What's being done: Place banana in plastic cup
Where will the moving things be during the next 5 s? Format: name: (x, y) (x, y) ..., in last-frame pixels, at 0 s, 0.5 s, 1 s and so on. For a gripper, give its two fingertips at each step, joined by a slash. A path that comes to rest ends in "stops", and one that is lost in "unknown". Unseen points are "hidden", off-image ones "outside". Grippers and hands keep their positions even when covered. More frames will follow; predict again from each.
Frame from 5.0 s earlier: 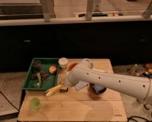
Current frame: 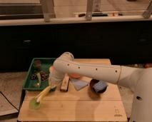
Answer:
yellow banana: (43, 94) (42, 95) (41, 96) (40, 96) (40, 97) (39, 98) (38, 99) (37, 100) (36, 101) (35, 101) (34, 102)
robot's right gripper: (51, 87)/(50, 86) (48, 89)/(47, 88) (43, 91)/(43, 90) (40, 93)/(39, 92) (38, 95)/(37, 94) (37, 96)/(36, 95) (37, 96)/(36, 95) (38, 96)/(37, 95) (39, 95)/(38, 95) (39, 95)/(38, 94) (40, 95)/(39, 94)

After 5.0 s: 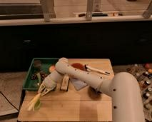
yellow banana: (34, 102) (35, 102) (36, 101) (37, 101) (38, 100) (39, 100) (40, 99) (41, 99) (42, 99) (43, 98) (44, 98)
robot's right gripper: (40, 95)/(39, 94) (41, 94)/(40, 94) (43, 94)/(42, 93) (44, 94)/(43, 93) (45, 93)/(44, 92) (46, 93)/(45, 92) (47, 93)/(46, 91) (48, 92)/(47, 91) (50, 92)/(48, 90) (51, 92)/(49, 90) (51, 93)/(49, 90)

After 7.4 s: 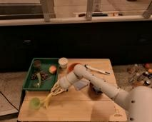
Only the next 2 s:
robot's right gripper: (54, 96)/(50, 90) (54, 97)/(50, 90) (53, 94)/(52, 92) (54, 93)/(54, 92) (53, 91)/(52, 90)

